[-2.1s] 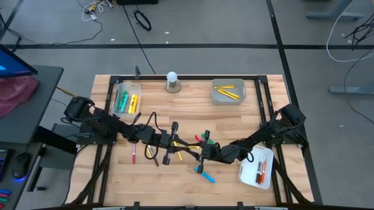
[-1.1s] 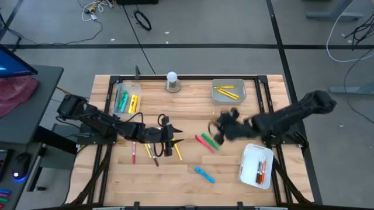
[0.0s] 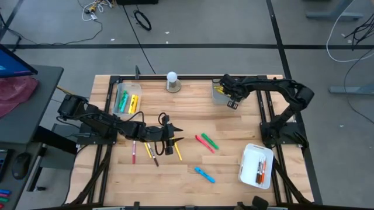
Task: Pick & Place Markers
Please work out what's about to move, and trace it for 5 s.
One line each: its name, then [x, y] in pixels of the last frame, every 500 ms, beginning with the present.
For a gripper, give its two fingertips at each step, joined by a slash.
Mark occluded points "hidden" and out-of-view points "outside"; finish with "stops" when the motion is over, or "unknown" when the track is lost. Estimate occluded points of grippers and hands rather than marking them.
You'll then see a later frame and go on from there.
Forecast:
pink and white pen: [134, 153] [134, 153] [134, 153] [134, 153] hidden hidden hidden hidden [136, 149] [136, 144] [137, 139]
robot's left gripper: [183, 131]/[184, 138] [183, 131]/[184, 138] [183, 131]/[183, 138] [183, 131]/[184, 138] [180, 130]/[181, 137] [138, 139]/[142, 143] [130, 150]/[136, 154] [132, 152]/[135, 153] [132, 152]/[133, 153] [126, 147]/[127, 148] [134, 141]/[135, 142]
robot's right gripper: [236, 97]/[237, 94] [231, 90]/[234, 85] [207, 111]/[209, 107] [197, 155]/[197, 152] [190, 157]/[190, 156] [189, 154]/[189, 151] stops

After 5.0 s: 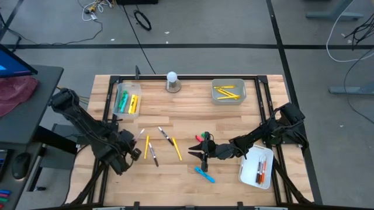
pink and white pen: [137, 139] [156, 140] [171, 145] [177, 150] [177, 150] [178, 150] [199, 152] [225, 155] [251, 161] [255, 164] hidden
robot's left gripper: [134, 141]/[135, 142] [155, 143]/[156, 144] [174, 146]/[174, 147] [179, 148]/[179, 150] [179, 149]/[179, 151] [180, 149]/[180, 151] [179, 147]/[180, 152] [178, 144]/[179, 154] stops
robot's right gripper: [188, 152]/[189, 149] [188, 152]/[189, 148] [184, 146]/[185, 138] [183, 153]/[183, 145] [183, 150]/[183, 148] [183, 152]/[183, 147] [184, 150]/[184, 148] [219, 150]/[219, 150] [248, 153]/[248, 152] [253, 157]/[254, 156] [254, 160]/[255, 160]

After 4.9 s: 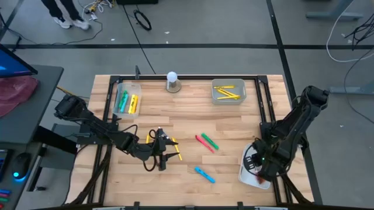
green marker: [210, 141] [210, 141] [210, 141] [210, 141] [210, 141] [210, 141] [212, 139] [203, 142] [196, 148] stops
robot's left gripper: [178, 144]/[179, 153] [178, 143]/[179, 152] [178, 141]/[180, 150] [178, 140]/[180, 148] [178, 140]/[180, 148] [178, 140]/[180, 148] [178, 140]/[180, 148] [178, 140]/[179, 148] [190, 146]/[190, 156] [196, 145]/[195, 155] [196, 149]/[196, 152]
robot's right gripper: [253, 160]/[254, 160] [256, 160]/[260, 158] [247, 165]/[252, 162] [217, 151]/[219, 144] [207, 147]/[211, 138] [214, 146]/[217, 140] [219, 143]/[220, 141] [207, 143]/[208, 141] [200, 154]/[200, 151] stops

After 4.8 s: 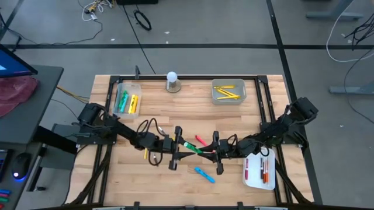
green marker: [194, 149] [185, 141] [172, 128] hidden [125, 103] stops
robot's left gripper: [196, 147]/[195, 154] [196, 147]/[195, 150] [163, 113]/[165, 115] [129, 92]/[132, 93] [126, 97]/[129, 98] [126, 101]/[128, 102] [124, 100]/[128, 103] [125, 94]/[130, 97] [157, 109]/[159, 115] [164, 125]/[165, 131] [167, 126]/[168, 133]
robot's right gripper: [197, 153]/[197, 151] [198, 154]/[198, 148] [197, 154]/[197, 147] [197, 152]/[197, 147] [197, 153]/[197, 147] [197, 153]/[197, 147] [197, 153]/[197, 147] [197, 153]/[197, 147] [197, 150]/[197, 145] [202, 150]/[204, 142] [208, 146]/[210, 140]

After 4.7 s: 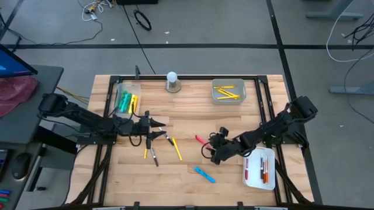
pink-red marker: [205, 144] [205, 143] [206, 142] hidden hidden hidden [226, 93] stops
robot's right gripper: [206, 148]/[209, 140] [209, 145]/[211, 140] [209, 142]/[209, 142] [227, 105]/[228, 104] [240, 88]/[240, 88] [227, 92]/[228, 91] [231, 90]/[233, 84] [205, 128]/[206, 123] [200, 170]/[200, 165] [205, 179]/[204, 167] [211, 182]/[210, 171]

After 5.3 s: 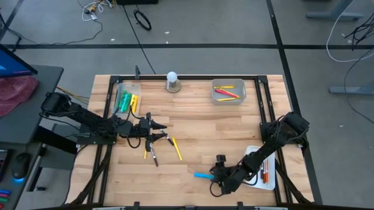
blue marker: [206, 176] [198, 160] [191, 149] [185, 145] [172, 132] [153, 112] [135, 93] [130, 95] [128, 99] stops
robot's left gripper: [167, 128]/[168, 134] [167, 132]/[167, 139] [165, 138]/[164, 146] [184, 141]/[183, 150] [186, 146]/[184, 153] [183, 141]/[183, 144] [140, 91]/[142, 92] [127, 89]/[130, 90] [129, 96]/[131, 97] [128, 97]/[131, 98] [128, 100]/[131, 101]
robot's right gripper: [212, 177]/[211, 168] [210, 168]/[210, 166] [191, 152]/[191, 150] [186, 146]/[187, 144] [187, 148]/[187, 146] [187, 151]/[188, 143] stops

